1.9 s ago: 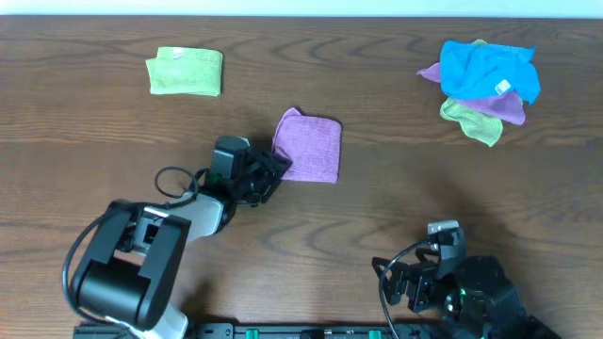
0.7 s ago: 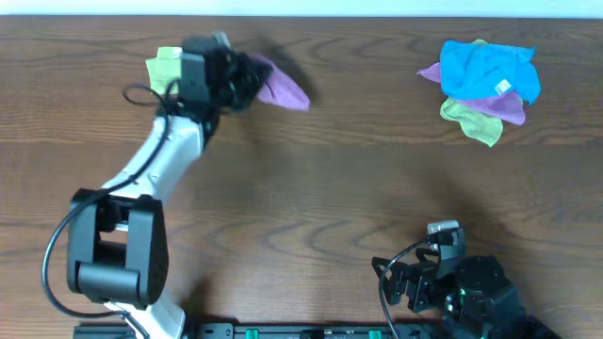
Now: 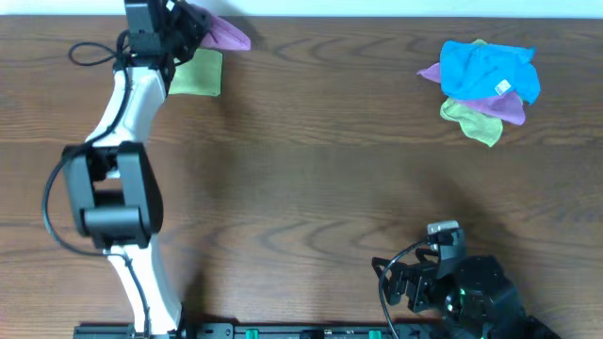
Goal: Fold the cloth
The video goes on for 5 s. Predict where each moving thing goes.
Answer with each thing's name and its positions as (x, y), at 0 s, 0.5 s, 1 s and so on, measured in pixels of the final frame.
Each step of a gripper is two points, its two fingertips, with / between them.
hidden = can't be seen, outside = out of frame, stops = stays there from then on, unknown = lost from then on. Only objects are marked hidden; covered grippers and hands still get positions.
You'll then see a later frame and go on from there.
folded purple cloth: (218, 32) (209, 33) (205, 41) (202, 54) (193, 61) stops
robot's left gripper: (208, 18)/(209, 17) (201, 21)/(202, 21) (195, 31)/(196, 31) (188, 67)/(189, 66) (173, 80)/(174, 79) (163, 91)/(173, 82) (140, 94)/(168, 71) (163, 78)/(196, 59) (182, 95)/(217, 76) (183, 92)/(223, 80) (163, 115)/(208, 110)

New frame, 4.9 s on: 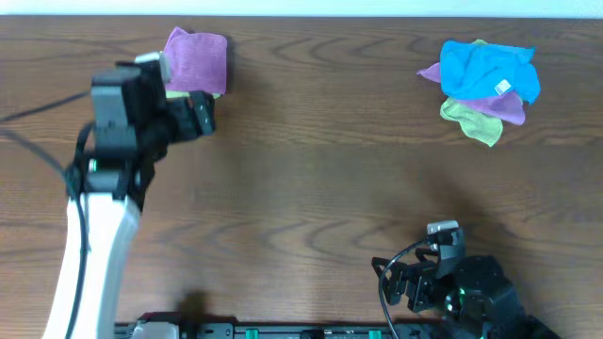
robot's left gripper: (167, 109)/(211, 103) (158, 169)/(206, 171) (157, 209)/(203, 209) (165, 222)/(209, 223) stops
robot's right gripper: (374, 261)/(414, 252) (374, 261)/(414, 252) (374, 261)/(414, 252) (374, 261)/(414, 252) (374, 261)/(414, 252) (374, 261)/(414, 252) (387, 225)/(430, 220) (414, 220)/(463, 217) (414, 226)/(462, 222) (413, 231)/(461, 227) (413, 231)/(461, 227)

